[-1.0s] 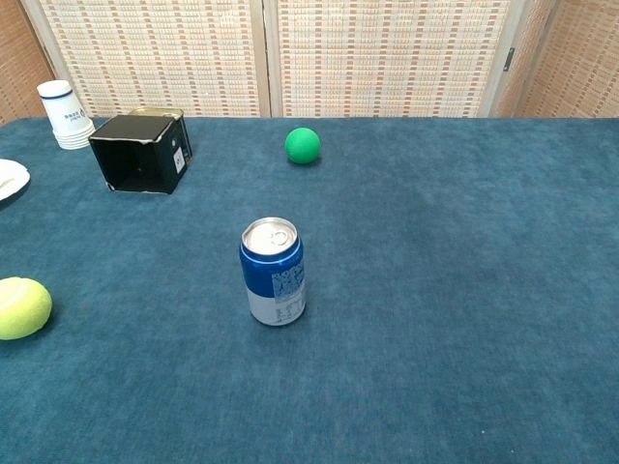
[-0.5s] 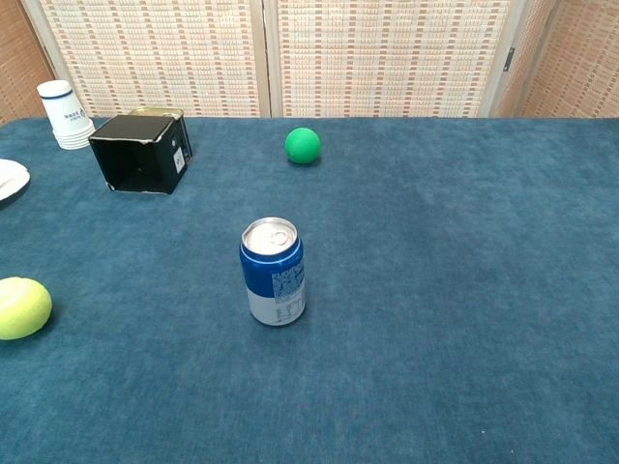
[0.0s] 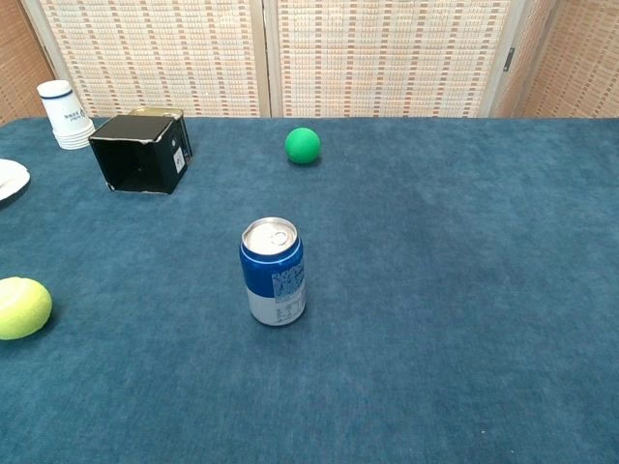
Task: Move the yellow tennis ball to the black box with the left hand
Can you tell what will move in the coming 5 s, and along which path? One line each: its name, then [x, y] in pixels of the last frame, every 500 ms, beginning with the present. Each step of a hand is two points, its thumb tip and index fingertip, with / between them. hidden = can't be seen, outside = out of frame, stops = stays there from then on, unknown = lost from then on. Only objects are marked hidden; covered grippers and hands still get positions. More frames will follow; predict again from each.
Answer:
yellow tennis ball: [16, 308] [16, 308] [16, 308] [16, 308] [28, 294] [74, 250] [105, 220] [136, 182] [135, 163] [130, 168] [128, 169]
left robot hand: outside outside outside outside [39, 354]/[14, 362] [84, 302]/[55, 306] [103, 245]/[75, 248] [137, 202]/[123, 173] [141, 184]/[143, 139] [142, 182]/[144, 138] [112, 156]/[116, 106]

